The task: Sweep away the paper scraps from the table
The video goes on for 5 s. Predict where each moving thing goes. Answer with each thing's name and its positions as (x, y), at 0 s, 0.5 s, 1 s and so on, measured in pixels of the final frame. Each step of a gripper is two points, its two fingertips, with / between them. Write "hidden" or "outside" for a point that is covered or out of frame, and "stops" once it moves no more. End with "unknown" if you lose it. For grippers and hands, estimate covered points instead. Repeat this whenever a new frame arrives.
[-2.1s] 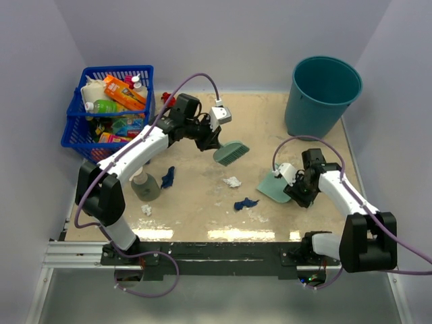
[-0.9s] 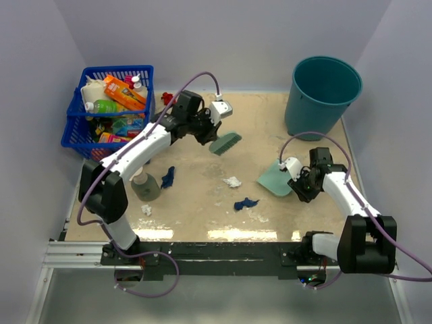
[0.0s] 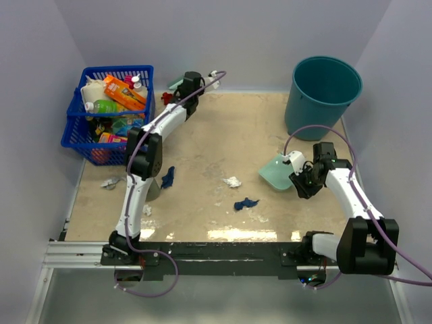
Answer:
green hand brush: (180, 85) hidden hidden (232, 154) (244, 196) (222, 171) (204, 141) (168, 116) (173, 126) (198, 139) (210, 146)
green dustpan: (281, 174) (282, 173) (282, 166) (284, 159) (290, 158) (289, 150) (284, 151) (262, 184) (244, 181) (238, 178) (236, 180)
red paper scrap: (167, 99) hidden hidden (217, 176) (217, 177) (214, 175) (189, 148) (189, 148) (189, 148) (203, 158) (228, 175)
white paper scrap: (232, 182) (232, 182) (233, 183) (234, 185) (234, 185) hidden (202, 159) (202, 159) (202, 159) (211, 164) (234, 180)
blue paper scrap: (246, 203) (246, 203) (246, 203) (246, 203) hidden (236, 183) (212, 167) (212, 167) (212, 167) (215, 170) (233, 185)
robot's left gripper: (183, 84)/(184, 85) (179, 99)/(180, 100) (198, 135)/(199, 136) (223, 148)/(223, 149) (234, 186)/(234, 186) (209, 161)/(210, 162) (192, 133)/(193, 134) (165, 113)/(167, 114) (173, 124)/(174, 125) (203, 143)/(204, 144) (200, 138)/(201, 139)
robot's right gripper: (300, 195)/(304, 191) (300, 194)/(304, 190) (299, 185)/(303, 181) (301, 179)/(305, 176) (307, 178)/(311, 175) (306, 170)/(311, 167) (306, 171)/(310, 166) (286, 193)/(288, 187) (269, 189)/(271, 184) (261, 184)/(263, 179) (261, 185)/(263, 180)

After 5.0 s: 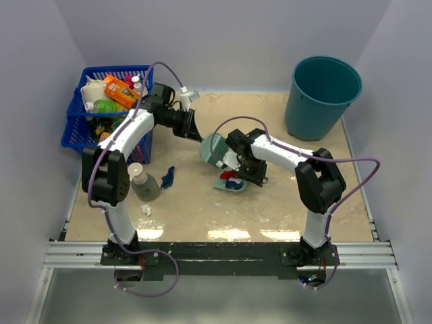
green hand brush: (210, 146) (182, 137) (170, 157) (201, 162) (200, 195) (201, 213) (209, 187) (206, 173) (202, 178) (218, 175) (219, 169)
green dustpan: (236, 180) (235, 181) (237, 183) (247, 193) (250, 199) (250, 200) (251, 200) (252, 198) (251, 199) (244, 201) (239, 201)
red paper scrap: (228, 175) (228, 175) (229, 177) (237, 188) (238, 195) stops
white paper scrap: (234, 180) (234, 181) (235, 183) (243, 193) (245, 199) (244, 200) (244, 200) (246, 198) (245, 198) stops
blue paper scrap: (234, 185) (233, 186) (234, 188) (244, 199) (247, 205) (247, 206) (247, 206) (249, 204) (248, 204) (242, 207) (240, 205)
long blue paper scrap: (168, 178) (168, 178) (173, 186) (201, 230) (202, 231) (201, 234) (212, 204) (220, 195) (221, 196) (226, 199) (226, 197)
robot's left gripper: (201, 140)/(202, 140) (174, 129)/(175, 130) (168, 154)/(170, 155) (197, 154)/(198, 155) (188, 187)/(188, 189) (193, 209)/(193, 210) (200, 172)/(200, 173) (198, 164)/(198, 165) (194, 172)/(195, 173) (212, 167)/(213, 168) (213, 163)/(213, 163)
robot's right gripper: (261, 185)/(263, 179) (261, 186)/(263, 180) (261, 187)/(262, 181) (274, 194)/(275, 188) (279, 201)/(280, 194) (278, 202)/(278, 196) (278, 200)/(278, 194) (280, 198)/(280, 192) (279, 200)/(279, 194) (272, 204)/(273, 198) (266, 205)/(266, 199)

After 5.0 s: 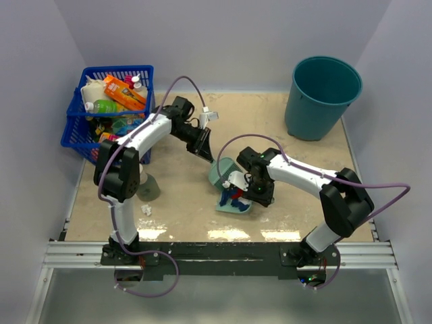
green hand brush: (219, 169) (213, 149) (201, 126) (195, 129) (196, 134) (198, 143) (204, 148) (208, 152) (212, 156) (215, 159) (216, 161)
green dustpan: (238, 200) (238, 198) (236, 192) (243, 167) (241, 133) (241, 108) (285, 78) (338, 52) (355, 50) (355, 63) (352, 70)
red paper scrap: (237, 193) (236, 190) (236, 185) (247, 161) (246, 132) (246, 108) (276, 87) hidden hidden (348, 68) (337, 78)
white paper scrap: (244, 200) (242, 198) (241, 193) (249, 170) (246, 141) (245, 118) (275, 96) hidden hidden hidden hidden
blue paper scrap: (240, 205) (238, 202) (237, 197) (244, 173) (241, 143) (239, 120) (276, 93) (321, 67) (337, 67) hidden hidden
long blue paper scrap: (226, 196) (224, 191) (223, 185) (235, 157) (234, 126) (234, 101) (276, 71) (328, 45) (354, 42) hidden hidden
robot's left gripper: (212, 160)/(213, 161) (210, 149)/(210, 149) (196, 121)/(197, 122) (192, 124)/(193, 125) (193, 129)/(194, 130) (194, 139)/(195, 140) (199, 143)/(200, 144) (202, 145)/(203, 146) (206, 149)/(207, 150) (210, 152)/(211, 153) (210, 153)/(211, 154)
robot's right gripper: (265, 205)/(266, 199) (264, 204)/(265, 198) (263, 200)/(264, 194) (267, 183)/(271, 178) (263, 156)/(267, 151) (261, 134)/(267, 129) (299, 108)/(307, 104) (343, 90)/(351, 88) (368, 84)/(376, 80) (372, 92)/(377, 86) (376, 90)/(379, 84)

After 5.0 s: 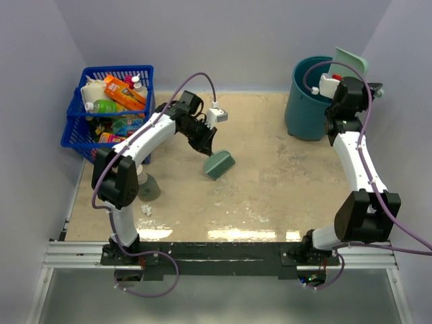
green hand brush: (216, 161) (216, 161) (216, 160) (214, 153) (201, 120) (186, 106) (115, 116) (49, 126) hidden hidden (108, 186)
green dustpan: (352, 70) (354, 67) (341, 54) (296, 86) (264, 169) (262, 175) (258, 173) (254, 172) (249, 172) (245, 172) (245, 171)
grey paper scrap: hidden hidden hidden hidden hidden hidden hidden (112, 182) (112, 182) (113, 182) (118, 191)
robot's left gripper: (210, 153)/(211, 154) (211, 153)/(211, 154) (211, 153)/(212, 154) (211, 147)/(212, 148) (200, 116)/(201, 117) (184, 100)/(186, 102) (95, 101)/(97, 103) (49, 134)/(51, 135) (78, 170)/(80, 171) (92, 171)/(93, 173) (109, 190)/(110, 192)
robot's right gripper: (376, 90)/(379, 84) (382, 85)/(385, 78) (364, 77)/(371, 71) (307, 114)/(313, 107) (290, 186)/(292, 181) (285, 192)/(289, 188) (283, 192)/(286, 188) (275, 188)/(278, 183) (269, 187)/(272, 183) stops

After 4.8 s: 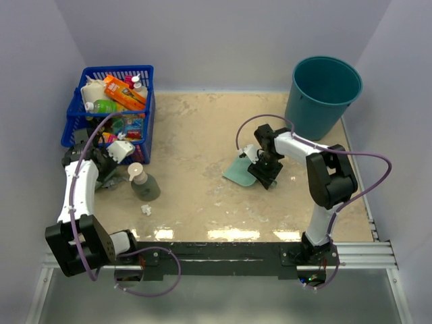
green hand brush: (104, 178) (113, 196) (113, 190) (109, 183) (107, 192) (109, 201) (118, 203) (129, 205) (142, 211) (165, 198) (181, 170)
grey paper scrap: (113, 182) (124, 202) (126, 204) (127, 205) (127, 205) (130, 205) (138, 207) (149, 209) (160, 209) (178, 196) (193, 181)
small white paper scrap: (146, 210) (146, 210) (146, 210) (146, 210) (146, 210) (146, 210) (149, 210) (157, 210) (164, 216) (165, 223) hidden
robot's left gripper: (103, 176)/(105, 177) (113, 198)/(114, 199) (115, 186)/(116, 188) (112, 172)/(113, 173) (103, 187)/(104, 188) (108, 197)/(109, 198) (121, 199)/(122, 200) (129, 200)/(130, 202) (150, 204)/(150, 206) (178, 197)/(178, 199) (200, 165)/(200, 167)
robot's right gripper: (266, 188)/(272, 180) (265, 188)/(271, 179) (263, 185)/(269, 177) (262, 183)/(268, 175) (259, 181)/(266, 172) (259, 181)/(265, 173) (259, 181)/(265, 172) (259, 181)/(266, 172) (260, 180)/(266, 172) (262, 177)/(269, 167) (267, 177)/(275, 165)

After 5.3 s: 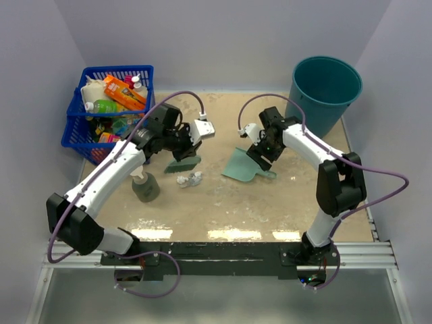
green hand brush: (183, 160) (199, 134) (212, 129) (212, 132) (218, 141) (218, 142) (218, 143) (216, 145) (209, 146) (186, 148) (177, 142)
robot's left gripper: (195, 152)/(196, 154) (208, 110)/(209, 111) (215, 114)/(215, 116) (212, 115)/(213, 119) (207, 129)/(206, 134) (207, 132)/(207, 135) (210, 128)/(210, 131) (208, 129)/(208, 133) (204, 137)/(204, 138) (184, 135)/(185, 136) (179, 132)/(179, 133)
robot's right gripper: (264, 169)/(273, 157) (242, 138)/(253, 119) (225, 138)/(229, 125) (219, 135)/(219, 134) (224, 144)/(224, 142) (224, 144)/(224, 142) (223, 145)/(223, 144) (222, 146)/(222, 144) (227, 146)/(230, 133) (263, 177)/(271, 157) (267, 179)/(272, 166)

